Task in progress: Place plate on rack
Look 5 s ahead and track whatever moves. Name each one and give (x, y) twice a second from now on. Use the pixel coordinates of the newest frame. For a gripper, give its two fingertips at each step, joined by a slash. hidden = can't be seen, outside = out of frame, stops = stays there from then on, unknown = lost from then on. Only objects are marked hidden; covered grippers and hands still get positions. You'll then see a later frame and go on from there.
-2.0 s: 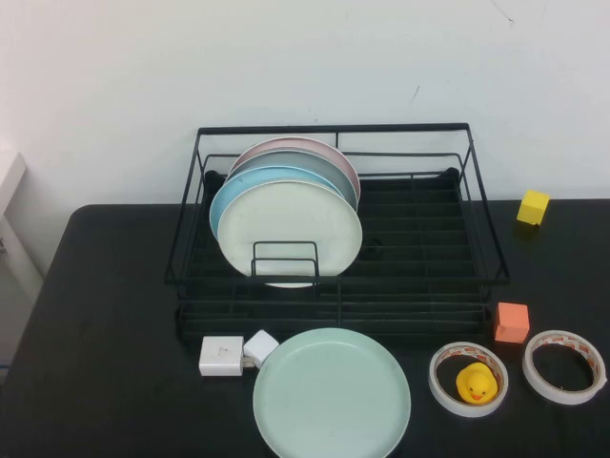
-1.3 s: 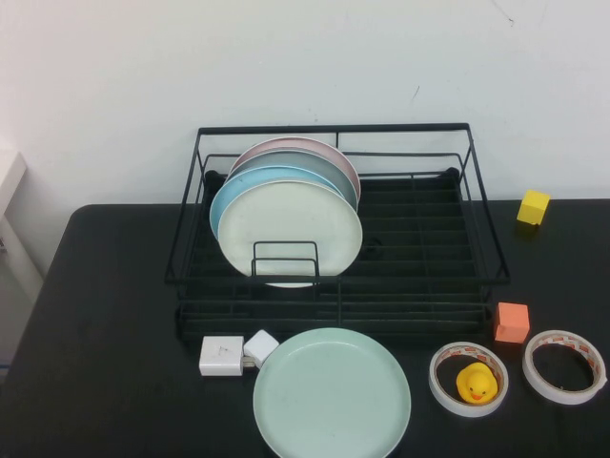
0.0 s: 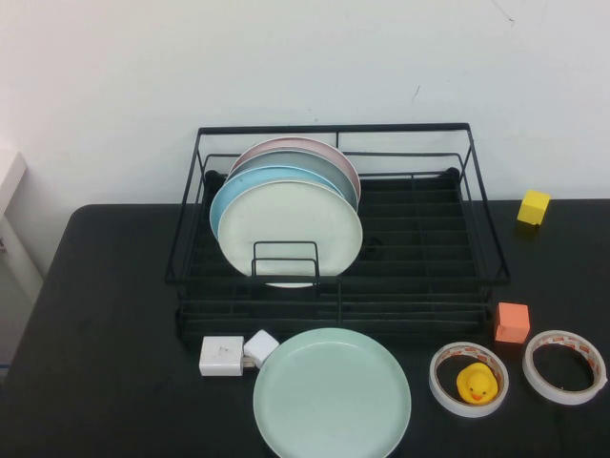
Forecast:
robot's left gripper: outside outside outside outside outside (108, 452)/(108, 452) (107, 447)/(107, 447) (108, 448)/(108, 448) (111, 456)/(111, 456) (113, 451)/(113, 451) (116, 450)/(116, 450)
robot's right gripper: outside outside outside outside outside (437, 408)/(437, 408) (381, 435)/(393, 434) (367, 408)/(392, 420) (350, 391)/(374, 405) (390, 404)/(416, 413) (379, 415)/(402, 427)

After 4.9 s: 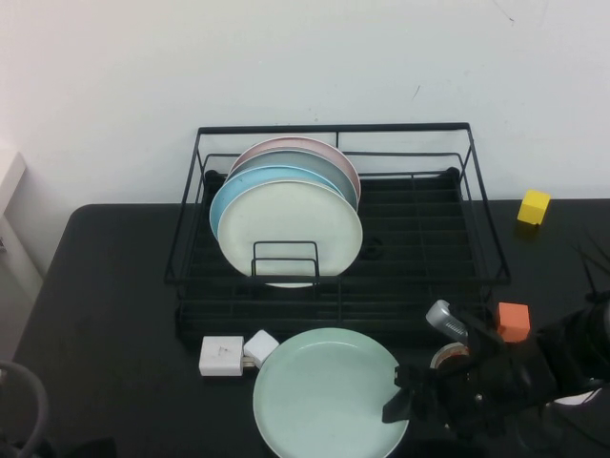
mint green plate: (332, 396) (323, 395) (280, 385) (239, 379) (216, 375) (210, 340) (200, 234) (246, 208) (271, 199) (278, 216) (285, 233)
robot's left gripper: (116, 450)/(116, 450) (116, 449)/(116, 449) outside (116, 424)/(157, 412) (124, 398)/(133, 396) (118, 356)/(126, 359) (54, 199)/(66, 206) (180, 143)/(187, 152) (239, 134)/(242, 142) (270, 156)/(273, 163) (247, 135)/(282, 177)
robot's right gripper: (384, 416)/(408, 428) (386, 422)/(393, 425) (369, 396)/(370, 397) (327, 361)/(328, 361) (317, 363)/(318, 363) (300, 350)/(309, 340) (345, 247)/(349, 235) (480, 343)/(480, 342) outside outside outside

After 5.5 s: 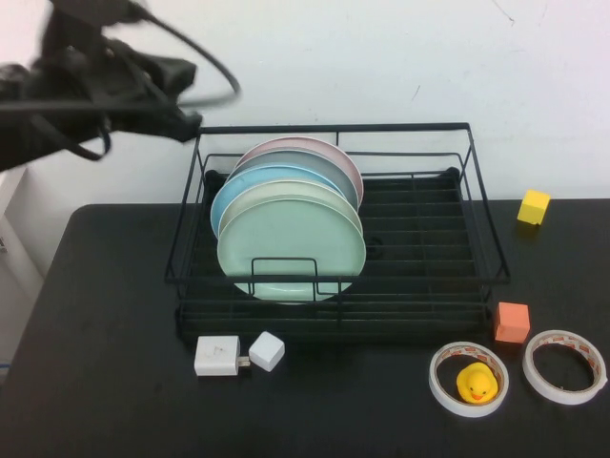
robot's left gripper: (181, 26)/(183, 27) (149, 241)/(150, 241) (47, 374)/(47, 374) (12, 384)/(13, 384) outside outside outside outside stops

